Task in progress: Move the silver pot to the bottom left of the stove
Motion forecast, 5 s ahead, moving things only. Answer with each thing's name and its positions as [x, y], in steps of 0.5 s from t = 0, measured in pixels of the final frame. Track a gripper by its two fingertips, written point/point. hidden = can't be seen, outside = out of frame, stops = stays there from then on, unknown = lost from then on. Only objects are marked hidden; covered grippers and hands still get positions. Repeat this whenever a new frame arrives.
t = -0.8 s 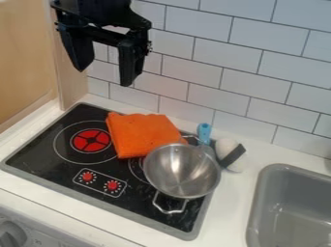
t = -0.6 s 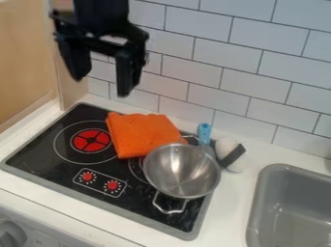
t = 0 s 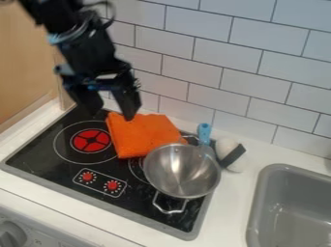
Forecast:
silver pot: [182, 172] [182, 172] [182, 172] [182, 172] [182, 172] [190, 174] [195, 171] [197, 169] [157, 142] [94, 120] [65, 121]
black robot gripper: [94, 115]/[129, 121] [103, 143]/[134, 141] [116, 154]/[146, 150] [134, 158]/[162, 154] [147, 165]/[178, 162] [155, 166]/[175, 166] [163, 172]/[171, 169] [163, 169]/[171, 166] [123, 143]/[130, 139] [59, 127]/[66, 124] [31, 129]/[38, 126]

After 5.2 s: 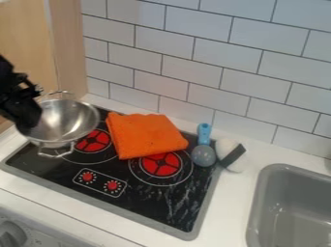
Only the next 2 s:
silver pot: [57, 123] [50, 131] [50, 140] [50, 143] [50, 143]
black robot gripper: [23, 131]/[30, 128] [16, 140]/[24, 136] [17, 149]/[26, 146] [18, 154]/[26, 151] [8, 150]/[31, 145]

